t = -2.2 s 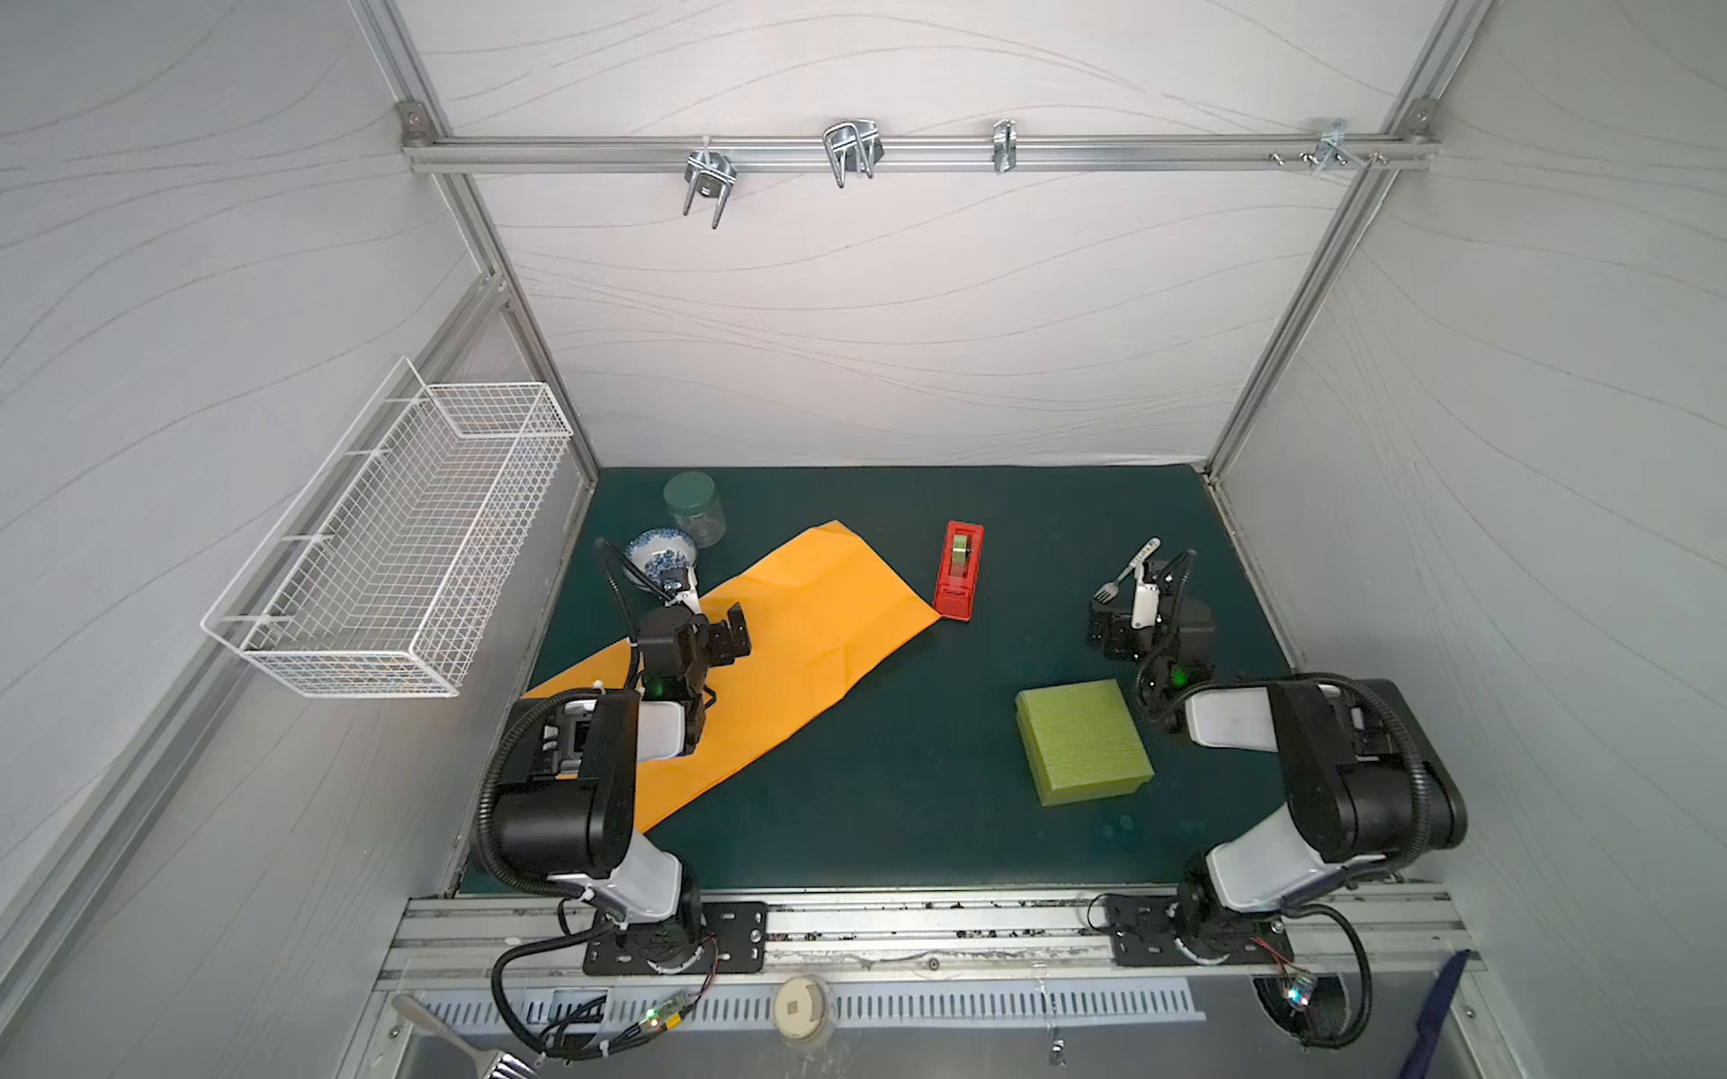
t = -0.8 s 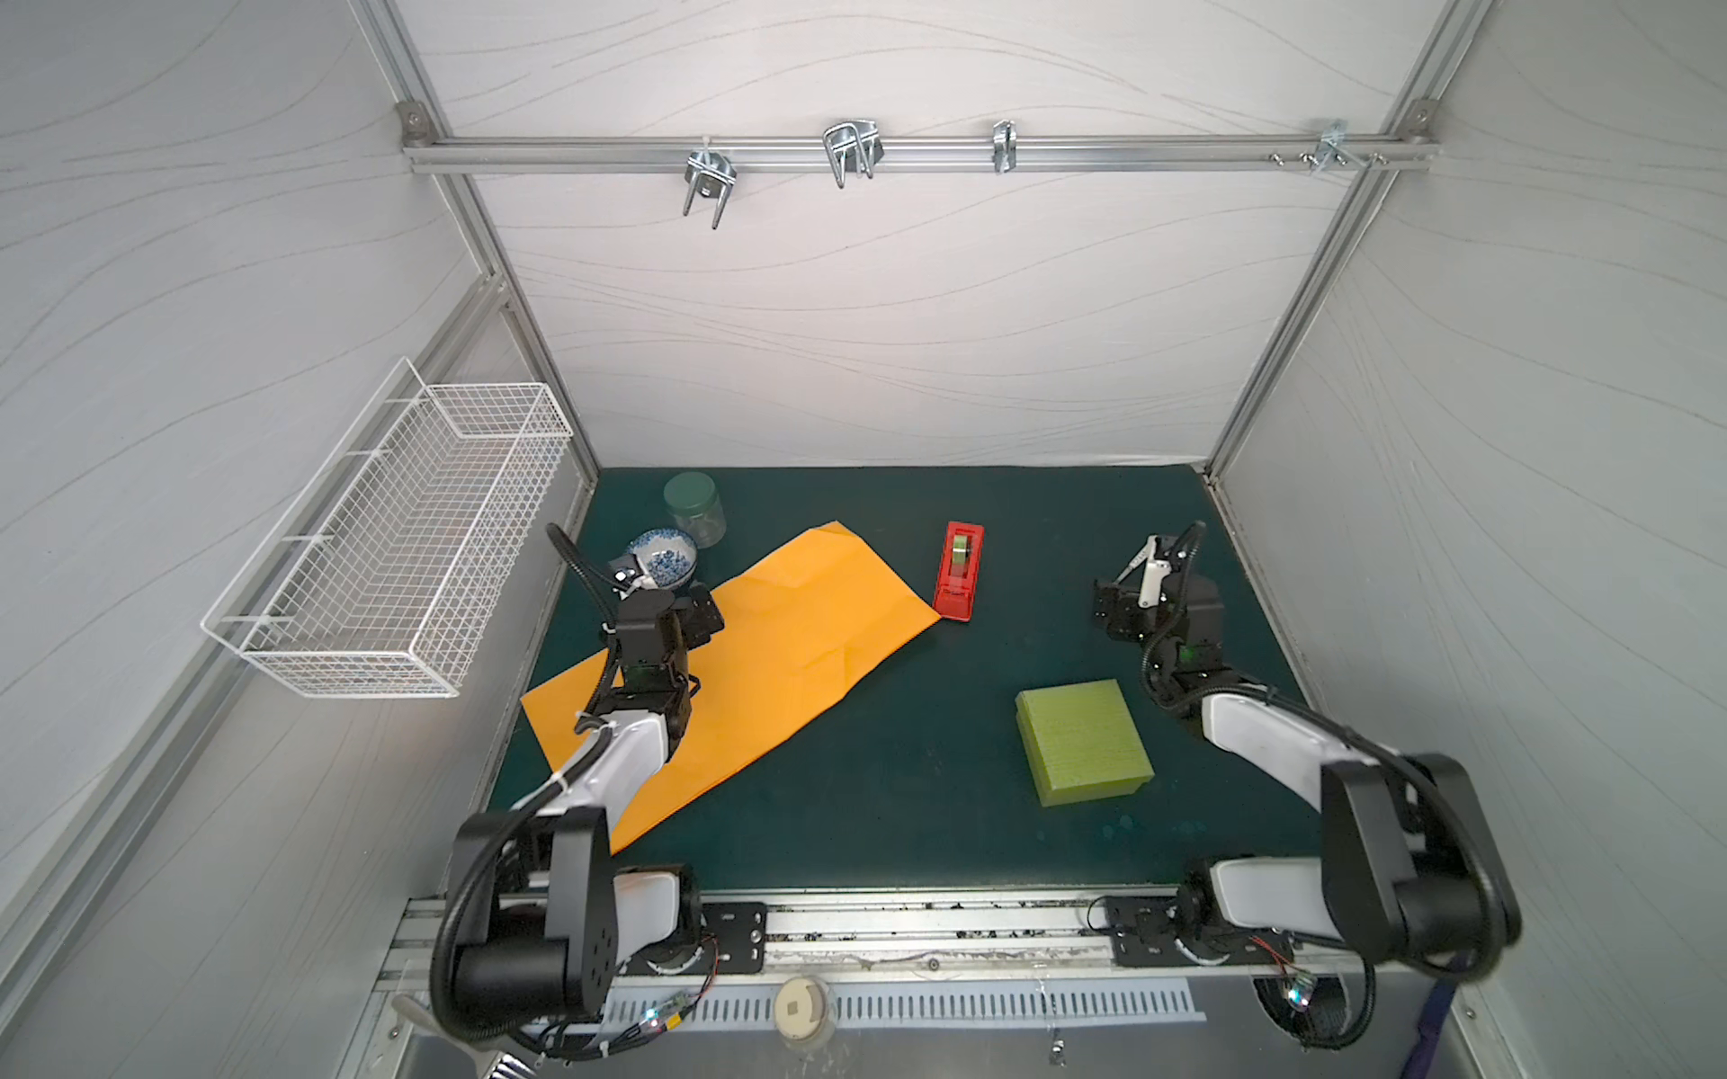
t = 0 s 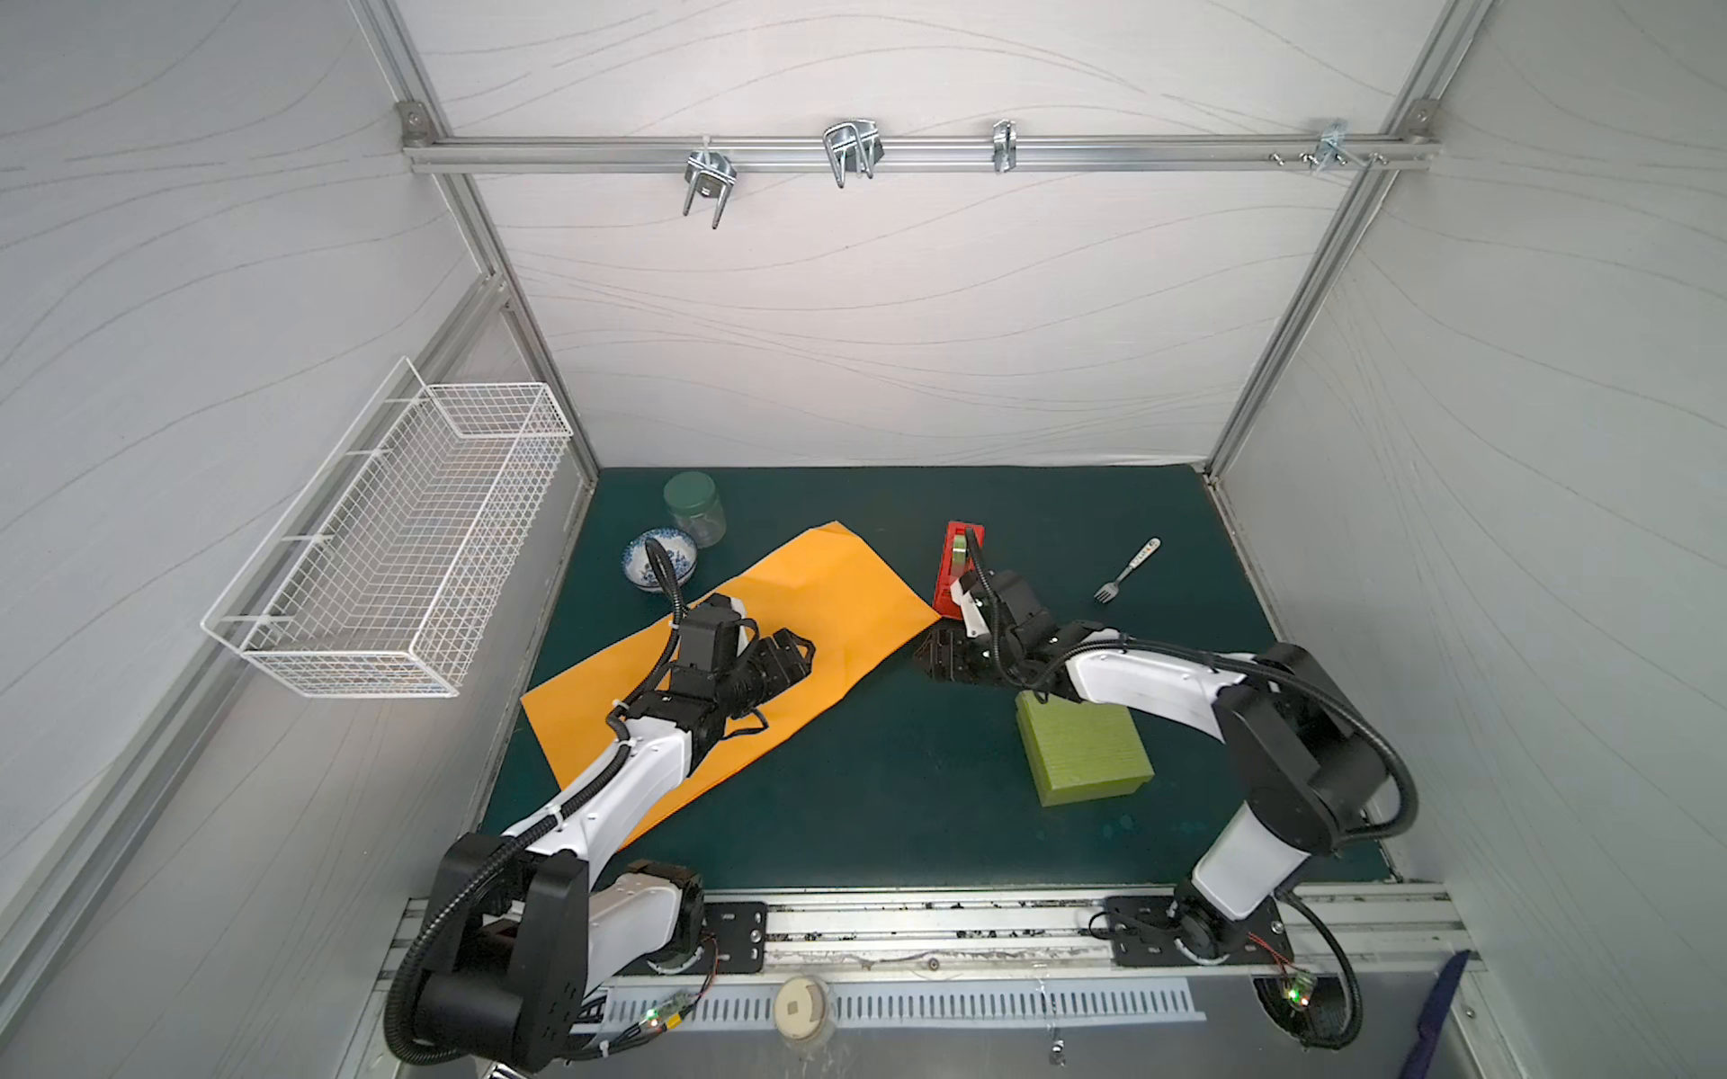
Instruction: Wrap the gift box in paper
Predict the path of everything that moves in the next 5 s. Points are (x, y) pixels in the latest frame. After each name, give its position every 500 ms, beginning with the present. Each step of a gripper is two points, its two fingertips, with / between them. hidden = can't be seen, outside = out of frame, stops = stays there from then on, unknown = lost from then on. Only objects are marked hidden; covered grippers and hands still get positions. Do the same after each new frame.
orange wrapping paper: (734, 672) (734, 672) (756, 696) (780, 740) (794, 732) (804, 709) stops
green gift box: (1082, 742) (1082, 742) (1090, 760) (1095, 770) (1096, 771) (1096, 771) (1096, 771) (1096, 771) (1096, 766) (1091, 738) (1064, 711)
left gripper: (815, 650)/(785, 631) (815, 648)/(785, 631) (817, 649)/(787, 633) (855, 650)/(836, 630) (877, 641)/(863, 619) (897, 646)/(886, 623) (943, 714)/(929, 688) (961, 757)/(947, 733) (1062, 757)/(1047, 730) (1074, 709)/(1053, 681) (1053, 663)/(1037, 640)
right gripper: (920, 650)/(939, 623) (920, 630)/(932, 616) (955, 658)/(963, 649) (984, 716)/(992, 706) (1004, 721)/(1016, 704) (1024, 700)/(1042, 675) (1049, 667)/(1071, 643) (1083, 655)/(1105, 628) (1096, 679)/(1121, 650) stops

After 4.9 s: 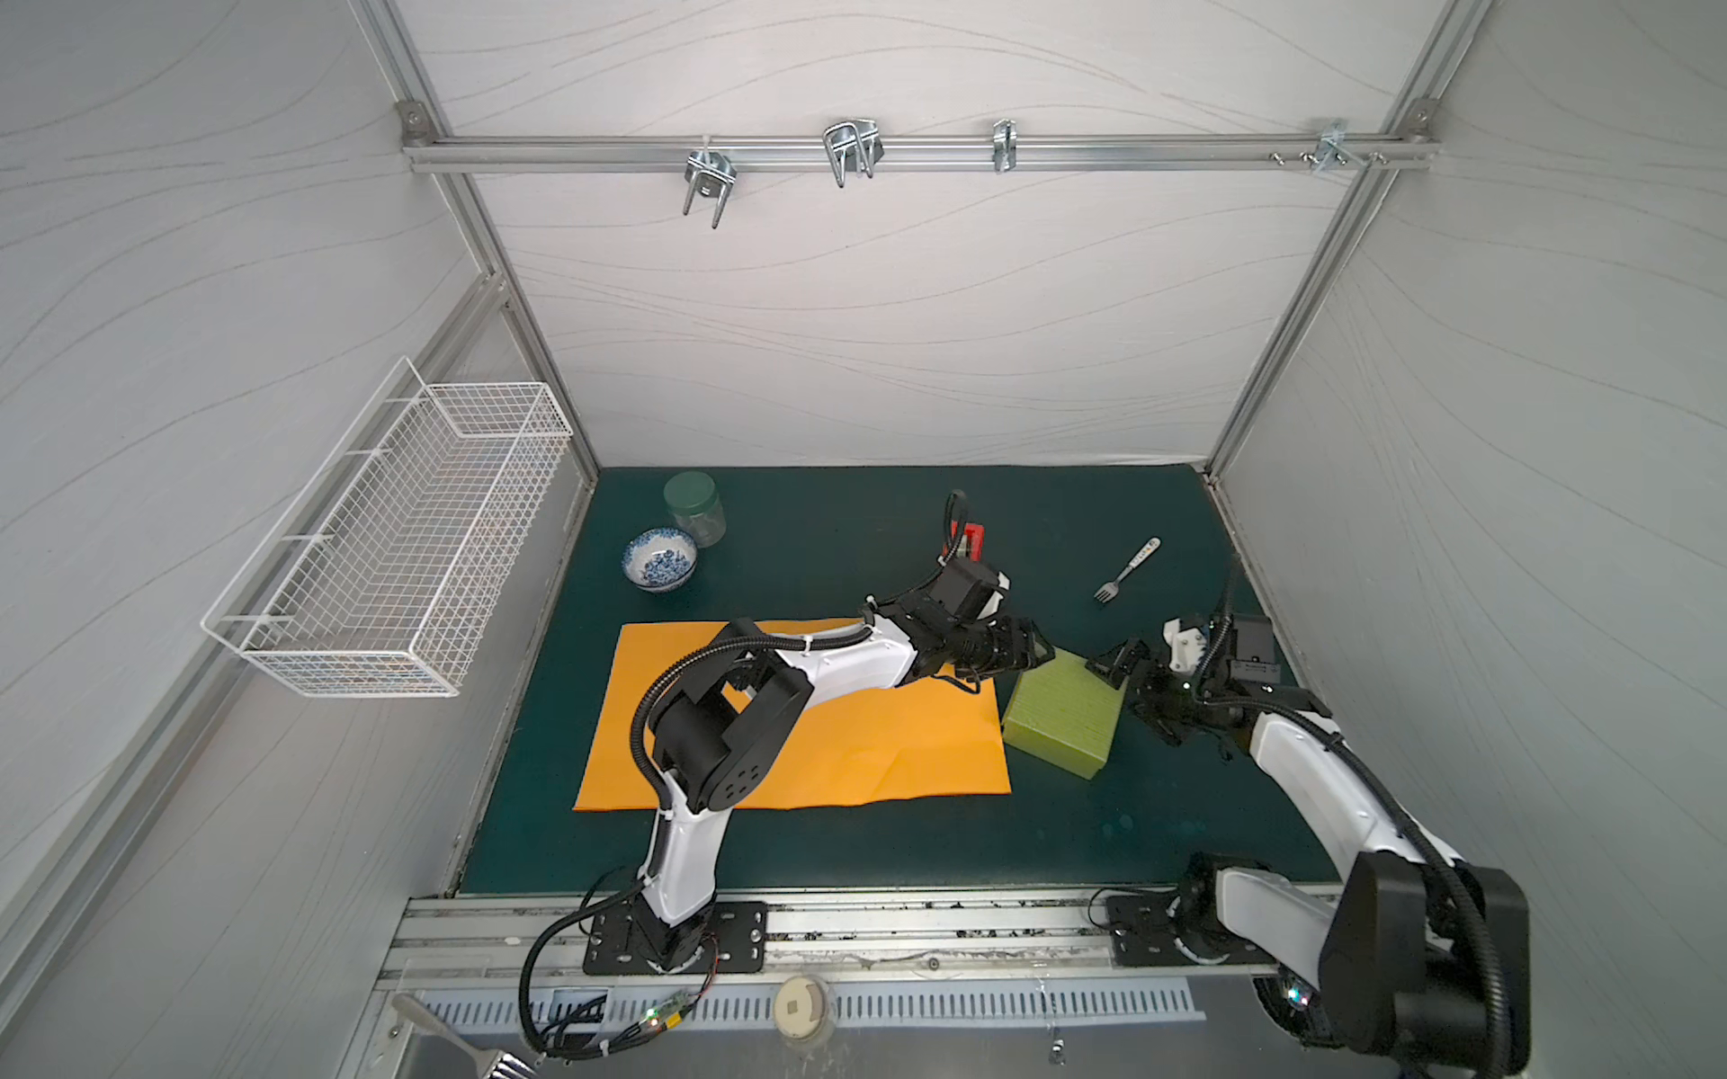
orange wrapping paper: (804, 709) (804, 709) (804, 709) (804, 709) (804, 709) (804, 709) (804, 709) (804, 709) (804, 709) (864, 698) (898, 695)
green gift box: (1063, 712) (1069, 707) (1047, 696) (1025, 685) (938, 699) (894, 704) (875, 702) (855, 699) (855, 699) (909, 695) (942, 693)
left gripper: (1052, 653)/(1036, 631) (1055, 704)/(1042, 674) (1036, 700)/(1021, 668) (1017, 696)/(1001, 661) (926, 704)/(907, 672) (851, 688)/(833, 657) (812, 675)/(793, 642) (791, 669)/(767, 634) (793, 666)/(772, 634) (807, 655)/(774, 634) (820, 680)/(786, 662)
right gripper: (1090, 666)/(1128, 642) (1077, 696)/(1117, 672) (1059, 684)/(1098, 661) (1042, 672)/(1079, 650) (945, 691)/(978, 661) (907, 699)/(938, 664) (915, 687)/(948, 653) (930, 674)/(960, 643) (966, 674)/(985, 650) (1024, 682)/(1037, 669) (1060, 686)/(1071, 678)

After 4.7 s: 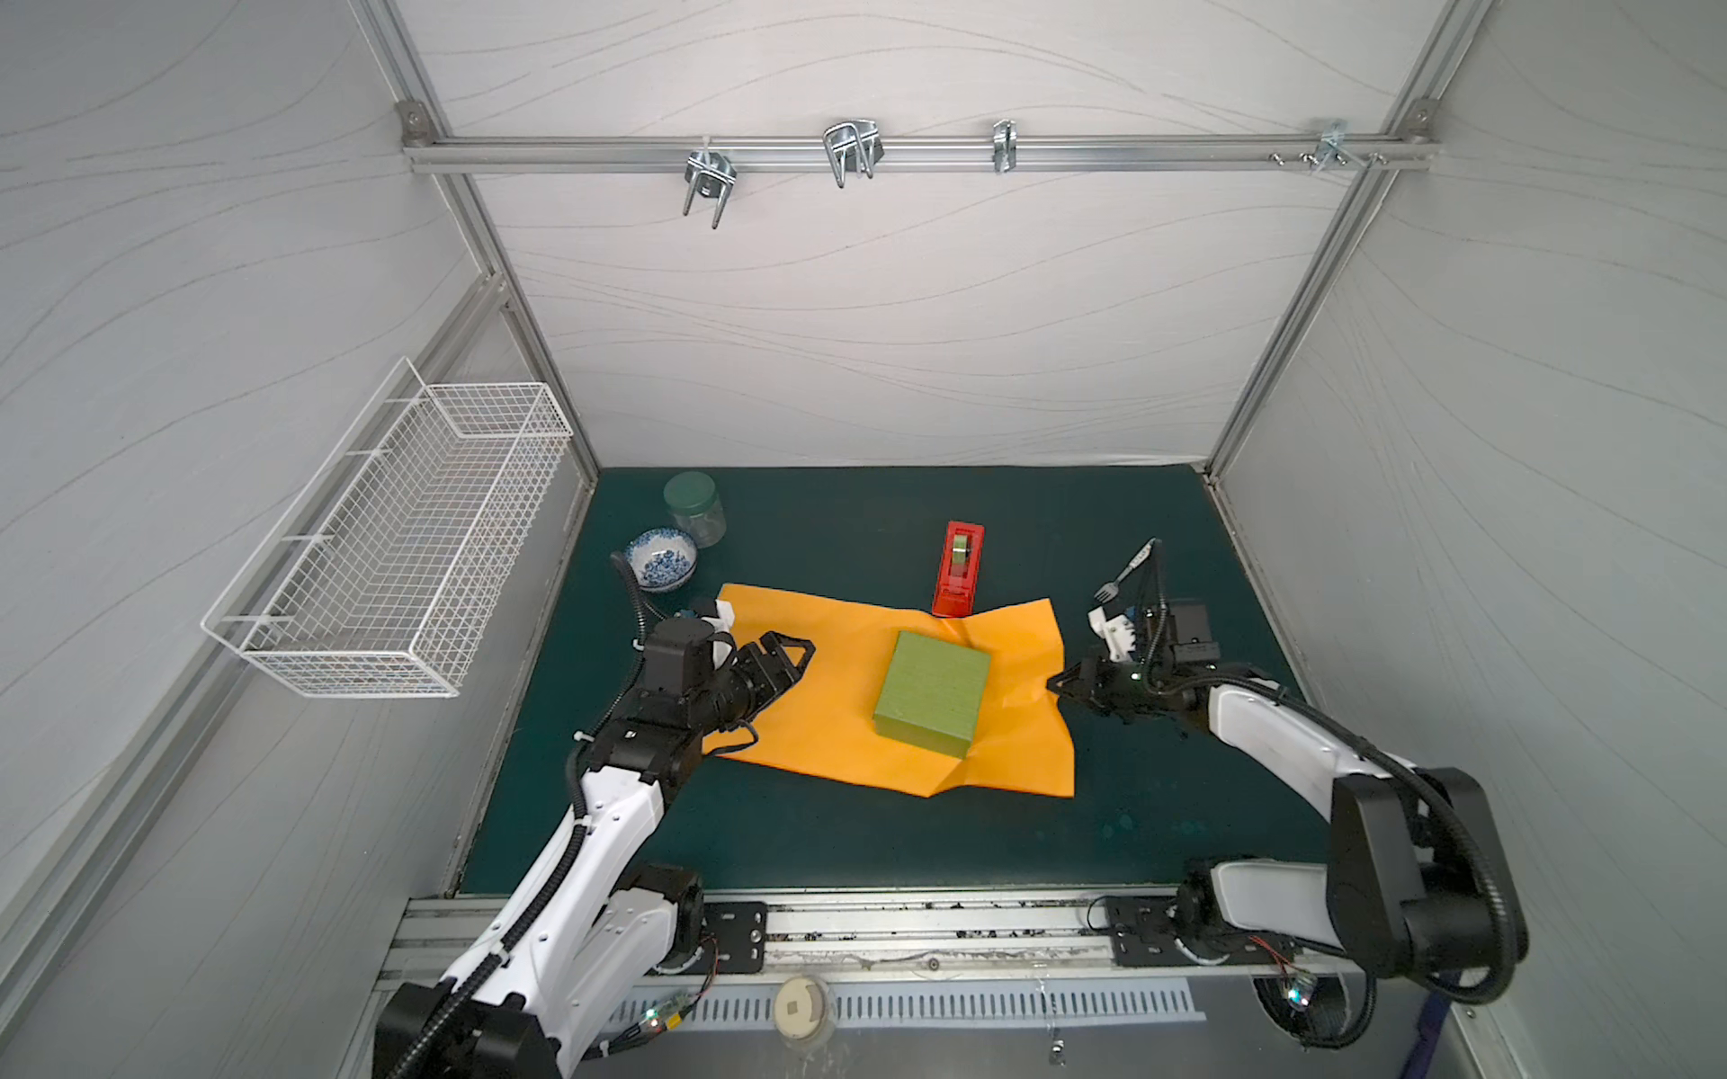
orange wrapping paper: (888, 693) (905, 697) (922, 700) (929, 701) (930, 701) (931, 701) (917, 709) stops
green gift box: (931, 693) (950, 693) (969, 693) (974, 694) (969, 695) (963, 696) (934, 680) (917, 677) stops
left gripper: (812, 650)/(774, 634) (826, 700)/(794, 680) (839, 749)/(813, 726) (842, 758)/(818, 734) (838, 741)/(815, 716) (834, 723)/(812, 699) (837, 712)/(815, 688) (866, 672)/(842, 645) (893, 678)/(871, 650) (908, 681)/(887, 652) (906, 679)/(885, 650)
right gripper: (1047, 685)/(1058, 677) (1068, 686)/(1079, 678) (1090, 687)/(1101, 679) (1068, 687)/(1083, 672) (1017, 685)/(1039, 660) (966, 682)/(996, 647) (939, 666)/(971, 631) (925, 658)/(955, 626) (929, 665)/(957, 633) stops

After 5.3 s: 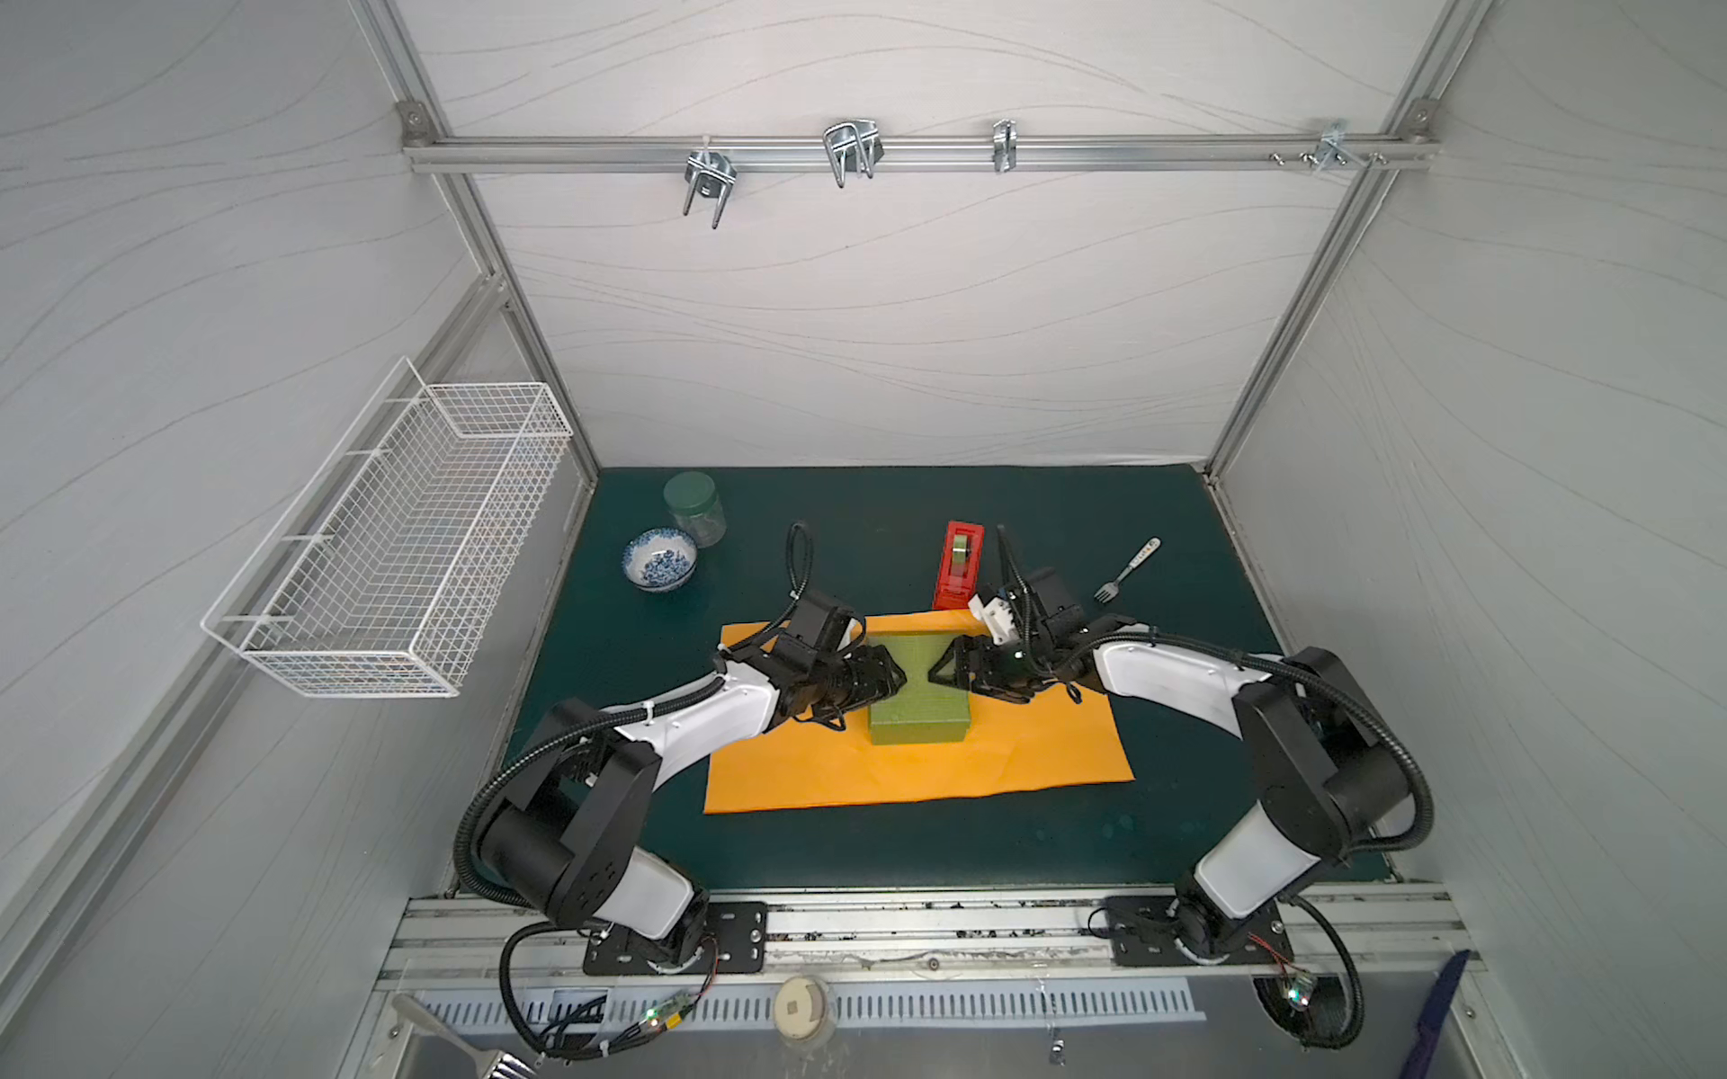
orange wrapping paper: (917, 709) (917, 709) (916, 709) (912, 707) (908, 706) (905, 704) (892, 707) (888, 709) (883, 709) (881, 709) (854, 706)
left gripper: (904, 677)/(885, 650) (904, 668)/(882, 641) (904, 665)/(880, 638) (904, 669)/(880, 642) (920, 667)/(894, 638) (936, 664)/(909, 635) (999, 641)/(973, 614) (1017, 637)/(993, 607) (1014, 638)/(998, 620) (999, 642)/(990, 630) (945, 623)/(934, 607)
right gripper: (928, 677)/(955, 639) (1018, 661)/(1045, 629) (1064, 661)/(1092, 634) (1061, 680)/(1090, 658) (1057, 674)/(1078, 658) (1053, 668)/(1066, 658) (1024, 673)/(1035, 665) (1017, 682)/(1028, 672) (1006, 685)/(1021, 673) (1005, 683)/(1029, 659) (1007, 669)/(1030, 644)

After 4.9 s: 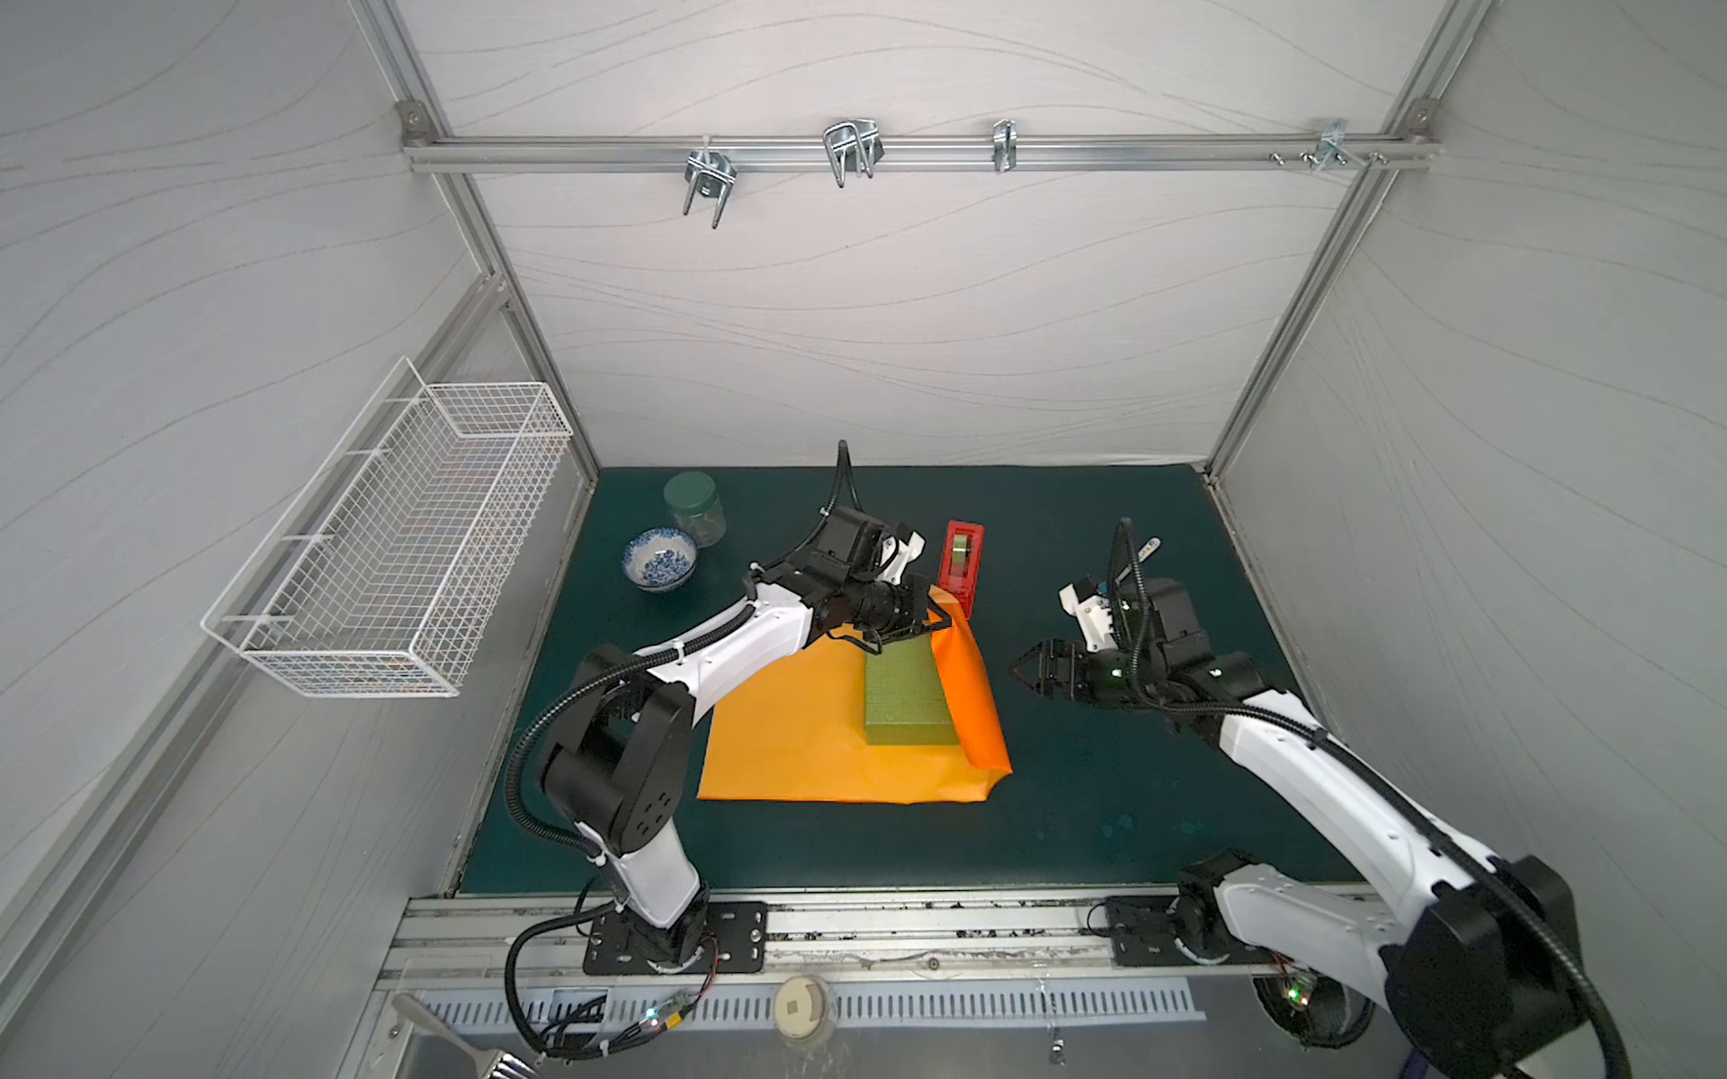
left gripper: (950, 623)/(939, 607) (913, 624)/(902, 610) (883, 630)/(869, 614) (877, 645)/(854, 619) (880, 659)/(853, 628) (890, 675)/(862, 643) (898, 677)/(866, 645) (904, 682)/(871, 650) stops
right gripper: (1015, 669)/(1036, 645) (965, 669)/(994, 639) (934, 671)/(961, 638) (917, 680)/(944, 644) (909, 688)/(936, 650) (915, 686)/(942, 649) (935, 680)/(962, 645) (944, 687)/(971, 652) (952, 683)/(979, 648) stops

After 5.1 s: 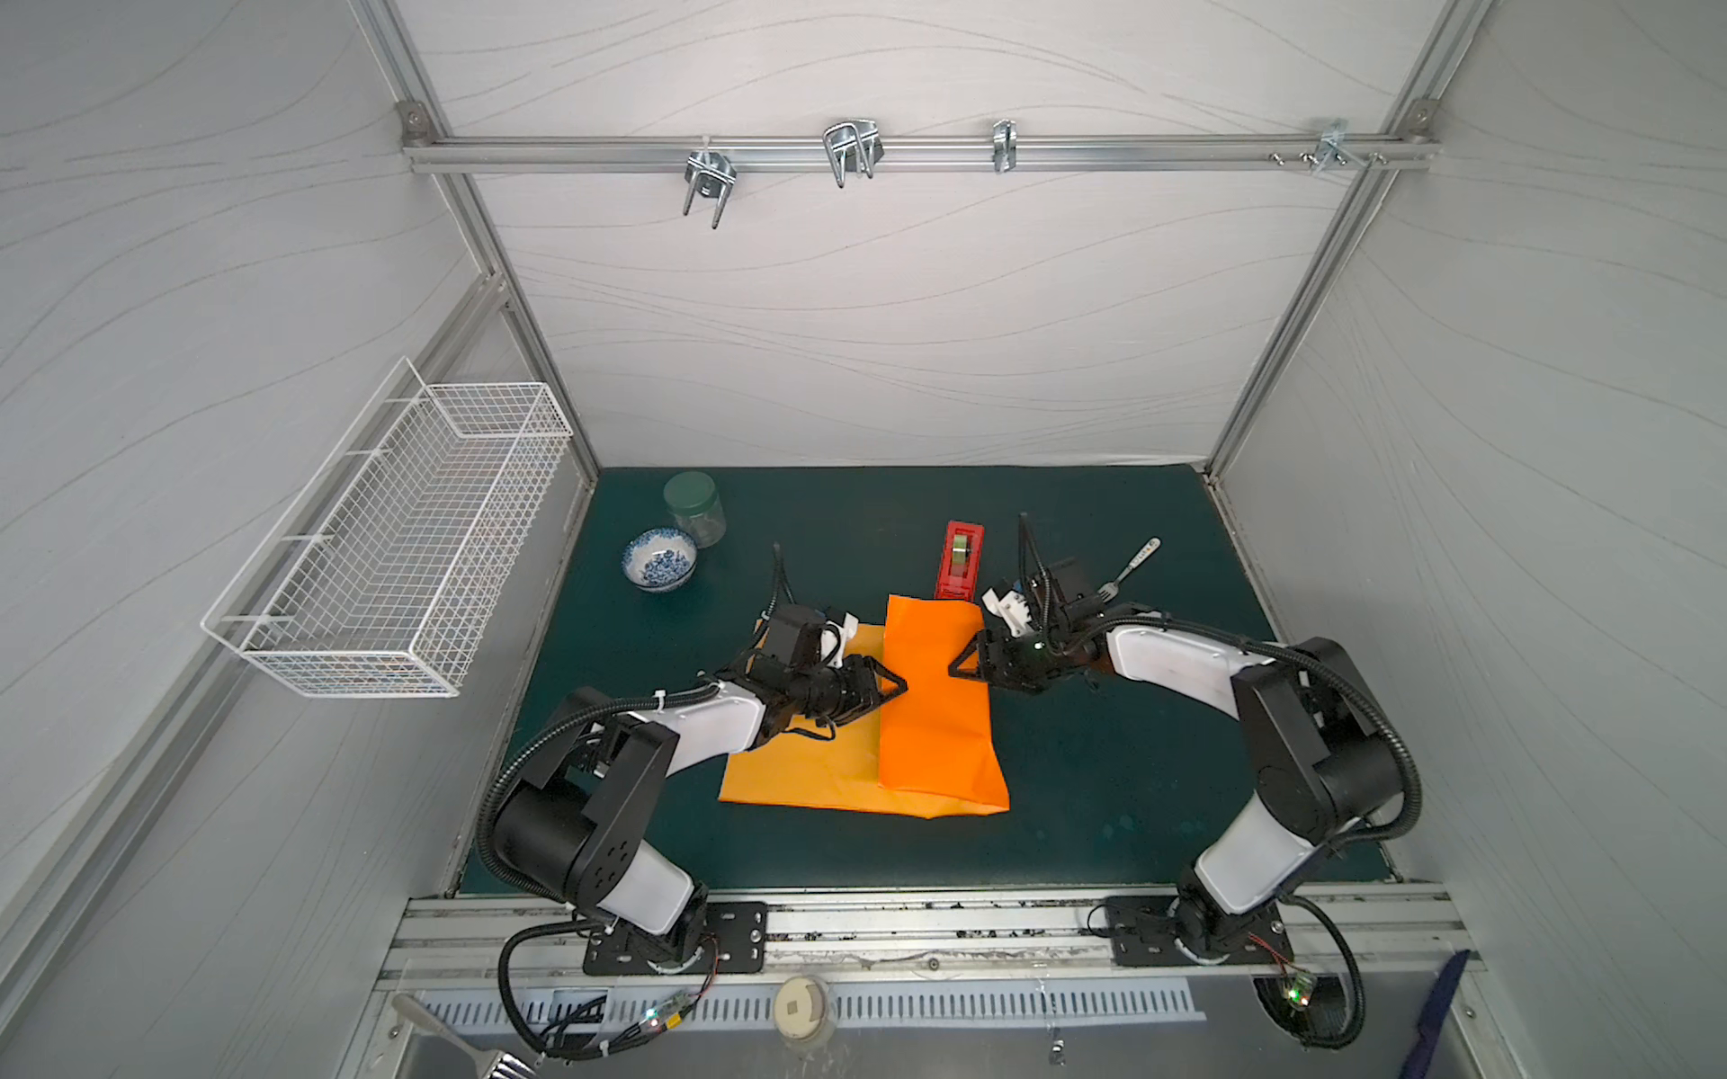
left gripper: (907, 688)/(874, 661) (910, 685)/(877, 655) (913, 682)/(880, 651) (917, 682)/(882, 655) (917, 682)/(882, 655) (917, 682)/(882, 655) (896, 674)/(863, 648) (837, 668)/(809, 643) (771, 721)/(750, 688) (771, 766)/(750, 733) (777, 766)/(758, 736)

